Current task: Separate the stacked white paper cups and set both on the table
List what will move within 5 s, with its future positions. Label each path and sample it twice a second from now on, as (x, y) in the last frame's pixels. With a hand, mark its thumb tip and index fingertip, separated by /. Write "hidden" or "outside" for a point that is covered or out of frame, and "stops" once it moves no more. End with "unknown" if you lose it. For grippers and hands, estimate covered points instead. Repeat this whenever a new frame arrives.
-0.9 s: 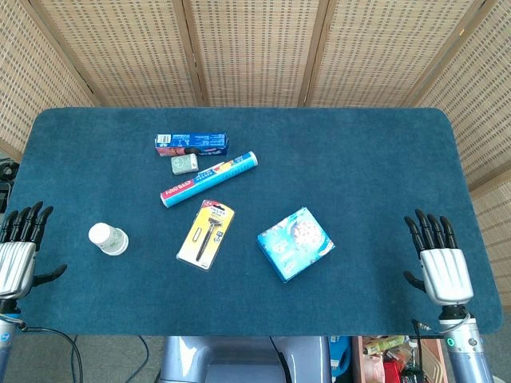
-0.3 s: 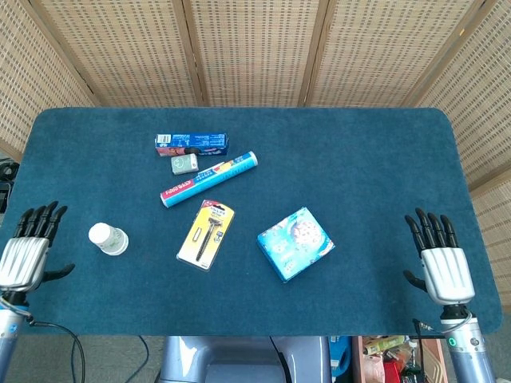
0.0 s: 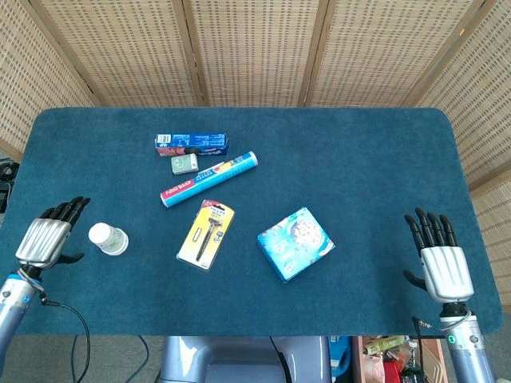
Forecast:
white paper cup: (109, 239) (109, 239) (112, 237) (130, 220) (196, 210) (241, 211) (268, 214) (266, 210) (265, 210) (266, 212) (268, 214)
white paper cup: (111, 240) (111, 240) (114, 239) (135, 221) (200, 210) (246, 212) (273, 215) (271, 212) (269, 210) (271, 214) (273, 216)
left robot hand: (84, 255)/(89, 199) (98, 247)/(109, 209) (104, 247)/(109, 217) (121, 230)/(118, 204) (185, 218)/(181, 193) (231, 217)/(227, 193) (258, 219)/(255, 195) (255, 218)/(252, 193) (253, 219)/(250, 193) (256, 222)/(252, 196) (259, 225)/(255, 198)
right robot hand: (403, 271)/(406, 215) (408, 269)/(412, 213) (409, 268)/(415, 212) (403, 262)/(404, 208) (381, 249)/(368, 206) (339, 241)/(321, 212) (293, 238)/(273, 220) (290, 230)/(271, 213) (289, 224)/(271, 208) (285, 225)/(266, 208) (281, 226)/(263, 209)

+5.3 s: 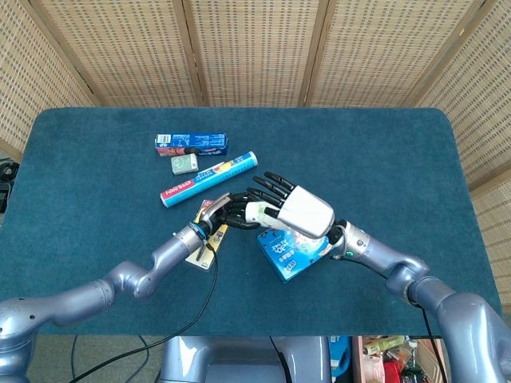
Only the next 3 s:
white paper cup: (268, 215) (268, 215) (251, 205) (202, 188) (147, 197) (141, 215) (143, 219)
white paper cup: (273, 217) (277, 218) (291, 214) (331, 218) (352, 234) stops
left robot hand: (260, 225)/(256, 199) (260, 226)/(257, 199) (244, 217)/(241, 190) (194, 199)/(192, 173) (136, 206)/(139, 179) (115, 221)/(123, 171) (86, 230)/(76, 172)
right robot hand: (282, 227)/(264, 211) (285, 228)/(268, 212) (300, 226)/(288, 209) (339, 229)/(328, 209) (358, 235)/(343, 209) (361, 236)/(342, 196) (392, 247)/(391, 196)

